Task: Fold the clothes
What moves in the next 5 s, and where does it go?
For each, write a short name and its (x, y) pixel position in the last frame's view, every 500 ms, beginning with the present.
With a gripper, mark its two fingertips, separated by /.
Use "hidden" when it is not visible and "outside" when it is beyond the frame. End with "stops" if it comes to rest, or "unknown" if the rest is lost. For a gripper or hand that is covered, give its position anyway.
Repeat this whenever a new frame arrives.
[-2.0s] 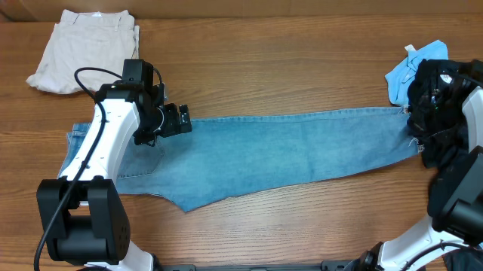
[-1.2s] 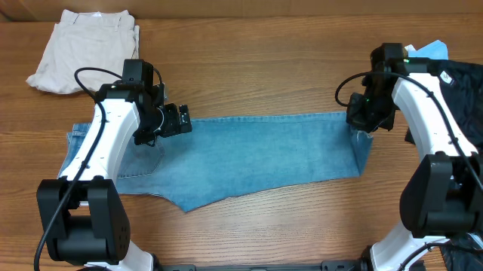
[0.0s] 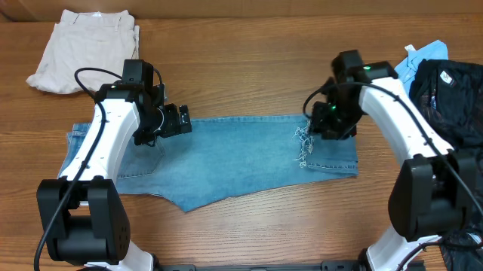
robot's right gripper: (310, 134)/(322, 136) (329, 116)/(329, 116) (314, 125)/(315, 125) (333, 122)/(333, 122) (330, 143)/(331, 143) (327, 154)/(327, 155) (333, 126)/(349, 141) (335, 128)/(352, 143) (358, 122)/(376, 137) (353, 136)/(369, 149) (344, 149)/(349, 152)

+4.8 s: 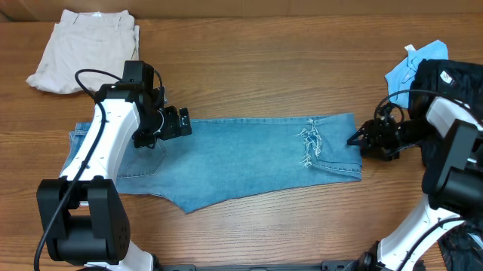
blue jeans: (211, 158) (217, 156) (224, 155) (222, 154) (220, 154) (221, 154) (217, 155) (207, 156) stops
robot's right gripper: (346, 144)/(357, 152) (348, 151)/(348, 151) (368, 135)/(368, 135) (340, 131)/(340, 131) (344, 131)/(345, 131) (361, 129)/(362, 129) (343, 128)/(343, 128) (301, 141)/(301, 141) (281, 143)/(285, 143) (272, 145)/(276, 145) (289, 145)/(289, 145)

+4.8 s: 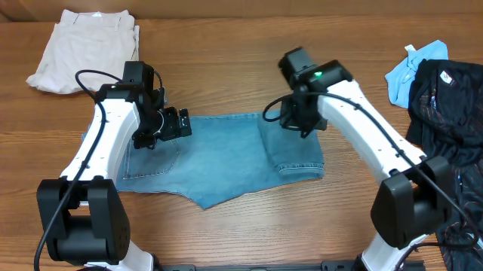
robot's right gripper: (294, 128)/(295, 128) (281, 169)/(281, 169) (268, 131)/(269, 131) (257, 125)/(258, 125) (284, 121)/(285, 121) (299, 125)/(301, 126) (287, 167)/(287, 167) (287, 135)/(295, 139) (319, 128)/(343, 138) (310, 138)/(333, 145) (302, 142)/(319, 149)

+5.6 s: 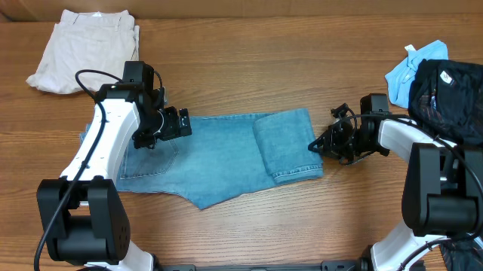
blue jeans: (202, 156) (211, 153) (231, 147) (224, 147) (216, 148) stops
robot's right gripper: (309, 148)/(310, 148) (317, 142)/(317, 142) (338, 126)/(338, 126) (303, 131)/(303, 131) (272, 139)/(272, 139) (241, 144)/(255, 144) (278, 119)/(279, 119) (266, 143)/(266, 143) (239, 165)/(239, 165) (239, 135)/(239, 135) (222, 141)/(223, 141)

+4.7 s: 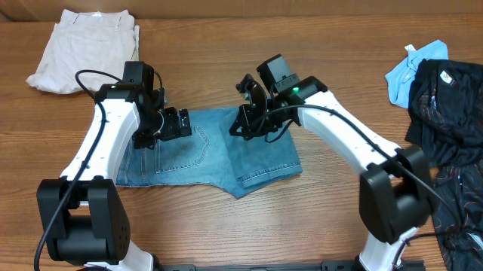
robot's left gripper: (157, 141)/(190, 132) (157, 142)/(190, 133) (157, 142)/(190, 133) (157, 142)/(190, 133) (157, 142)/(190, 133) (157, 142)/(190, 133) (157, 141)/(190, 132) (157, 141)/(190, 132) (157, 141)/(190, 132) (128, 144)/(161, 131) (103, 148)/(132, 132)
robot's right gripper: (230, 134)/(230, 134) (228, 136)/(229, 136) (257, 124)/(257, 124) (260, 119)/(260, 119) (253, 161)/(254, 161) (263, 166)/(263, 166) (264, 129)/(266, 130) (235, 150)/(237, 151) (248, 148)/(249, 149) (262, 122)/(294, 123) (262, 120)/(294, 120)

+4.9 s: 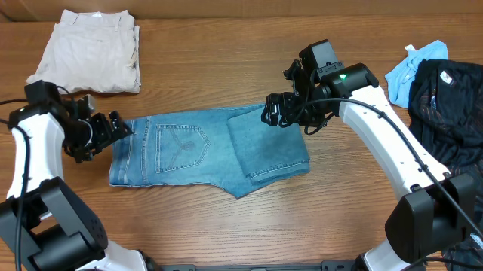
blue jeans: (216, 148) (216, 148) (216, 148) (216, 148) (187, 156) (173, 151) (186, 150) (198, 151) (219, 147) (228, 142) (233, 143)
robot's left gripper: (104, 149)/(132, 132) (106, 153)/(135, 138) (109, 162)/(138, 147) (131, 153)/(131, 152) (101, 170)/(102, 170) (82, 134)/(83, 133) (147, 117)/(148, 117) (186, 113)/(187, 113) (214, 108)/(215, 108) (223, 99)/(224, 99) (230, 101)/(231, 101)
robot's right gripper: (262, 121)/(294, 121) (263, 122)/(295, 123) (264, 126)/(296, 126) (263, 124)/(295, 124) (264, 126)/(296, 127) (261, 120)/(292, 119) (260, 123)/(290, 123) (275, 117)/(304, 122) (276, 121)/(301, 125) (279, 132)/(285, 133) (285, 135)/(288, 136)

